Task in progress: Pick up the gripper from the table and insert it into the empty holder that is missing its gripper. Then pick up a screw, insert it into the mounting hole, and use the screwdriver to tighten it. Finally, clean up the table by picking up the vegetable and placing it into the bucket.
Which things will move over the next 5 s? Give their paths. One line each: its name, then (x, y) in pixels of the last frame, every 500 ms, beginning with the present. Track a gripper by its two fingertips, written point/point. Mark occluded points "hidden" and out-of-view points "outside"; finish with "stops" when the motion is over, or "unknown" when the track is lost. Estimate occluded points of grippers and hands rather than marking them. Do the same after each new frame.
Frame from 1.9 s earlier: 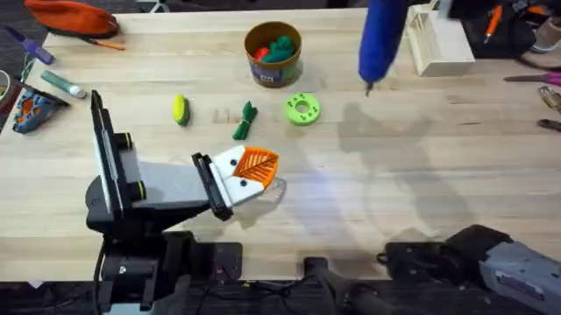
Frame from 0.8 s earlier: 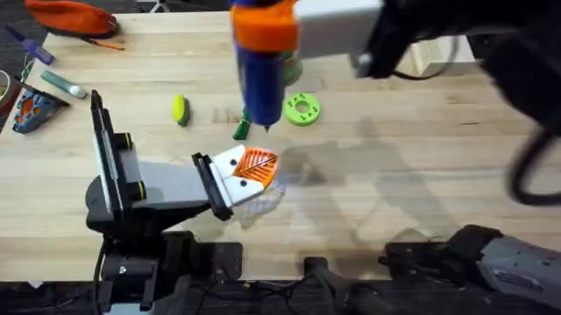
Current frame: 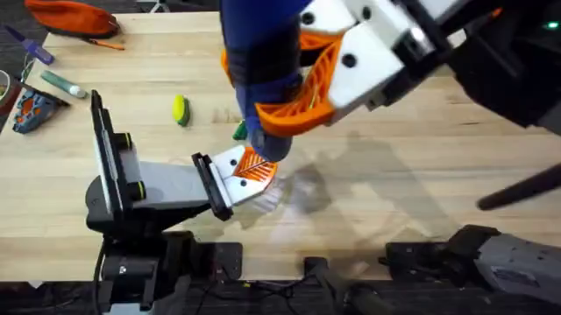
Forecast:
blue electric screwdriver: (262, 63) (211, 70) (197, 73) (187, 78) (182, 84) (183, 87) (184, 90) (185, 92) (188, 92) (186, 81) (183, 53)
right gripper: (257, 110)/(223, 58) (208, 110)/(200, 61) (196, 112)/(189, 65) (187, 119)/(180, 71) (182, 125)/(175, 76) (182, 125)/(174, 79) (182, 125)/(174, 81) (183, 125)/(174, 82) (188, 124)/(178, 82) (177, 100)/(171, 65) (151, 36)/(154, 18)

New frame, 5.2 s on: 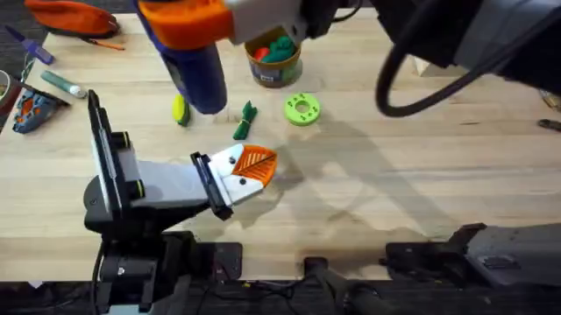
blue electric screwdriver: (182, 42) (215, 48) (305, 48) (387, 56) (392, 79) (379, 99) stops
left gripper: (276, 152)/(277, 155) (276, 152)/(277, 155) (277, 152)/(278, 155) (277, 152)/(278, 155) (277, 152)/(278, 155) (277, 152)/(278, 155) (273, 146)/(282, 163) (263, 130)/(291, 177) (252, 124)/(285, 167) (221, 123)/(267, 153) (191, 107)/(248, 119)
right gripper: (141, 10)/(147, 0) (175, 26)/(183, 5) (281, 62)/(298, 28) (369, 73)/(374, 42) (377, 94)/(377, 69) (369, 118)/(366, 90) (371, 114)/(364, 83) (374, 81)/(364, 62) (367, 17)/(357, 0) stops

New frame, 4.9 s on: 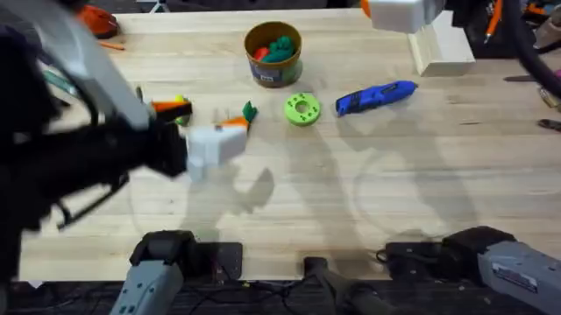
green toy asparagus bundle: (245, 121) (245, 121) (245, 121) (245, 121) (243, 113) (240, 100) (229, 38) (250, 21) (260, 36) (264, 37) (266, 36)
left gripper: (191, 106)/(248, 119) (189, 112)/(246, 117) (202, 108)/(252, 121) (218, 120)/(263, 131) (228, 116)/(260, 123) (233, 101)/(249, 104) (223, 38)/(236, 41) (244, 22)/(257, 24) (254, 38)/(267, 40) (248, 37)/(286, 47) (219, 21)/(267, 30)

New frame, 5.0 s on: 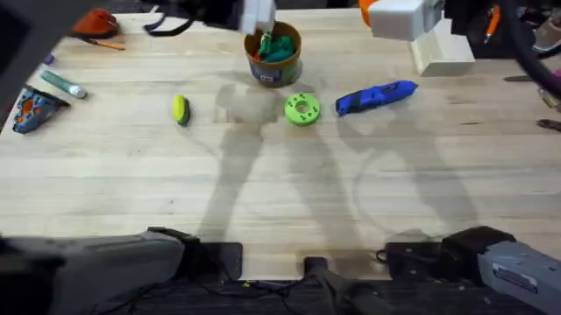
yellow and green toy corn: (181, 110) (181, 110) (181, 110) (181, 110) (181, 110) (180, 109) (175, 106) hidden hidden (273, 15) (274, 25)
left gripper: (219, 21)/(267, 30) (161, 63)/(218, 69) (141, 117)/(194, 112) (154, 122)/(197, 116) (161, 115)/(197, 111) (168, 117)/(189, 115) (168, 111)/(182, 112) outside outside (267, 17)/(280, 19) (268, 27)/(281, 30)

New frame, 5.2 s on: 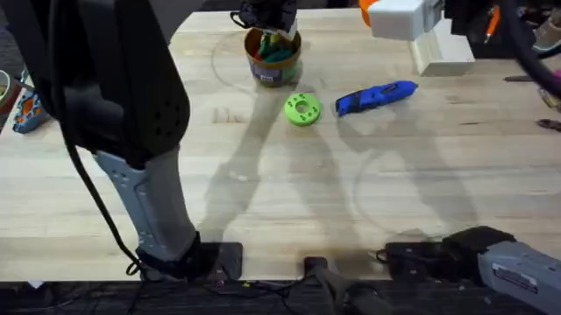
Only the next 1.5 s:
left gripper: (268, 34)/(281, 37) (258, 33)/(301, 43) outside (209, 58)/(270, 70)
right gripper: (366, 24)/(358, 0) (376, 20)/(368, 0) (432, 23)/(439, 11) (512, 101)/(559, 57)

